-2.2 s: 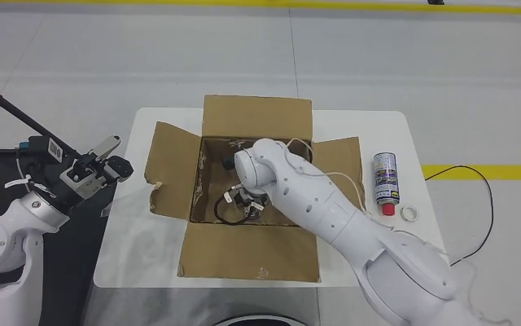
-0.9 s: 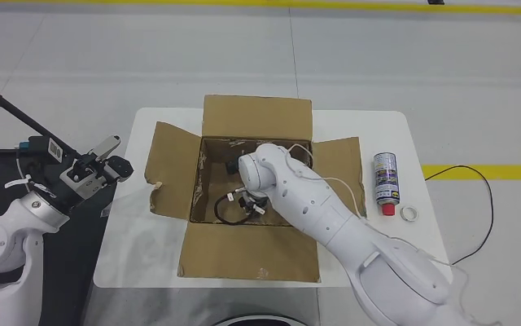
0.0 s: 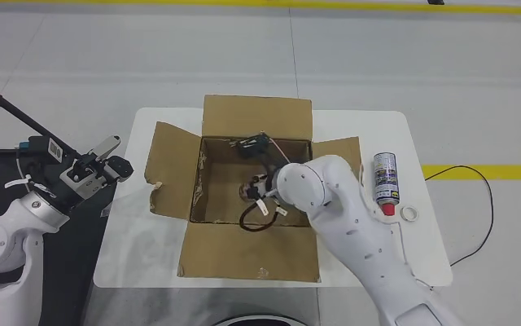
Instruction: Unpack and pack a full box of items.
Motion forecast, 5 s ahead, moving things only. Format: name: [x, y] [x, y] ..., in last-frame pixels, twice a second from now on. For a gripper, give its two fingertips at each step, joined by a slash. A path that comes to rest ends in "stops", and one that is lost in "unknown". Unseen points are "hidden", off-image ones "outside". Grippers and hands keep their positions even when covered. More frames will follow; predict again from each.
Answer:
round metal flange: [248, 192] [266, 155] [296, 135] [358, 157] [386, 193] [385, 221] [381, 232] stops
robot's right gripper: [245, 190]/[252, 187] [260, 157]/[265, 155] [298, 136]/[301, 131] [356, 150]/[363, 149] [393, 187]/[401, 189] [385, 218]/[392, 220] [379, 226]/[386, 229] [373, 224]/[388, 230] [368, 196]/[413, 212] [358, 176]/[394, 179] [361, 175]/[395, 179]

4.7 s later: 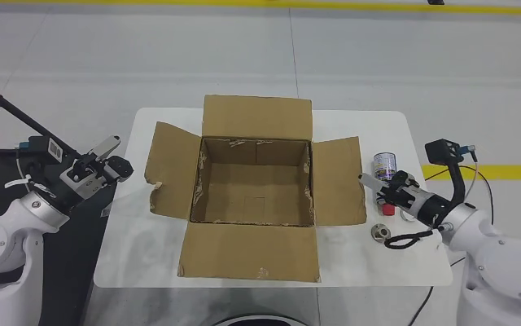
robot's right gripper: [358, 176]/[394, 179] [367, 194]/[403, 189] [372, 210]/[410, 203] [376, 224]/[425, 222] [375, 228]/[401, 228] [370, 229]/[392, 229] [371, 231]/[386, 230] [370, 233]/[384, 233] [375, 231]/[383, 231] [387, 229]/[387, 229] [371, 231]/[396, 232]

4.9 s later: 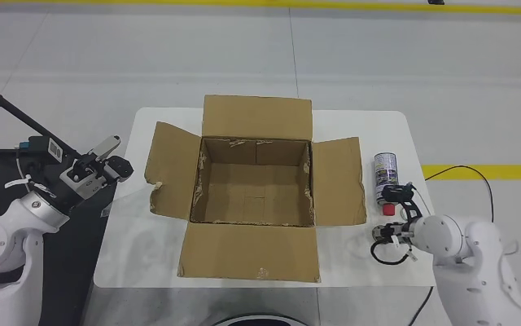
round metal flange: [381, 234] [379, 234] [378, 234] [380, 233] [360, 214] [333, 190] [307, 167] [282, 165] [257, 170] [249, 182] [244, 189]
robot's right gripper: [371, 231]/[397, 231] [370, 233]/[390, 233] [370, 234]/[388, 234] [377, 233]/[383, 233] [387, 221]/[393, 221] [376, 188]/[383, 187] [317, 169]/[324, 166] [278, 161]/[285, 157] [255, 172]/[261, 168] [248, 180]/[253, 176] [248, 189]/[255, 185]

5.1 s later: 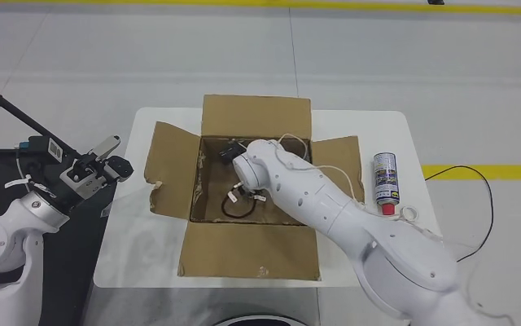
spray can with red cap: [387, 183] [387, 183] [387, 183] [387, 183] [387, 183] [387, 183] [387, 183] [388, 179] [390, 156] [370, 114] [319, 131]
robot's right gripper: [245, 191]/[257, 184] [243, 186]/[246, 185] [247, 189]/[248, 189] [251, 185]/[251, 185] [307, 152]/[340, 145] [366, 139]/[417, 147] [364, 165]/[408, 171] [368, 173]/[401, 178] [387, 145]/[408, 150] [373, 97]/[398, 97] [252, 140]/[274, 123]

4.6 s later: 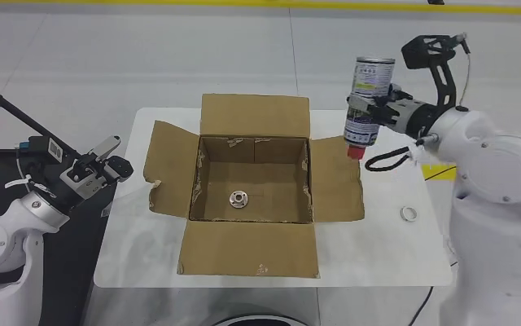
spray can with red cap: [366, 106] [307, 137] [248, 169] [253, 184] stops
robot's right gripper: [350, 97]/[375, 93] [241, 149]/[261, 130] [234, 173]/[251, 157] [242, 187]/[257, 171] [233, 194]/[260, 166] [226, 199]/[257, 161] [306, 158]/[351, 134] [389, 166]/[431, 175] [405, 197]/[430, 206] [409, 208]/[430, 215] [408, 213]/[425, 219]

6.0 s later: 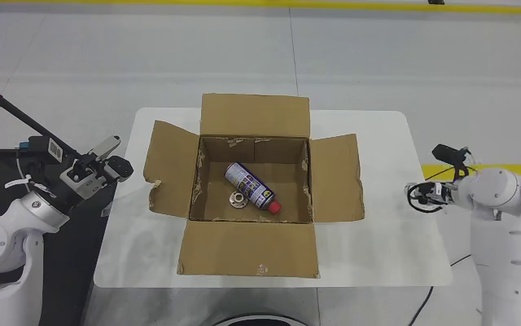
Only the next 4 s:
small silver-white ring: [413, 192] [353, 155] [293, 147] [269, 168] [271, 175] [273, 178] stops
robot's left gripper: [126, 164]/[114, 137] [126, 164]/[115, 137] [126, 164]/[114, 137] [126, 164]/[114, 137] [126, 164]/[115, 137] [123, 176]/[124, 148] [152, 183]/[158, 164] [174, 180]/[186, 165] [191, 186]/[208, 176]
robot's right gripper: [416, 192]/[417, 192] [387, 132]/[388, 132] [283, 144]/[284, 144] [271, 167]/[272, 167] [266, 175]/[279, 167] [244, 174]/[284, 152] [284, 162]/[323, 147] [336, 162]/[359, 159] [339, 181]/[351, 176]

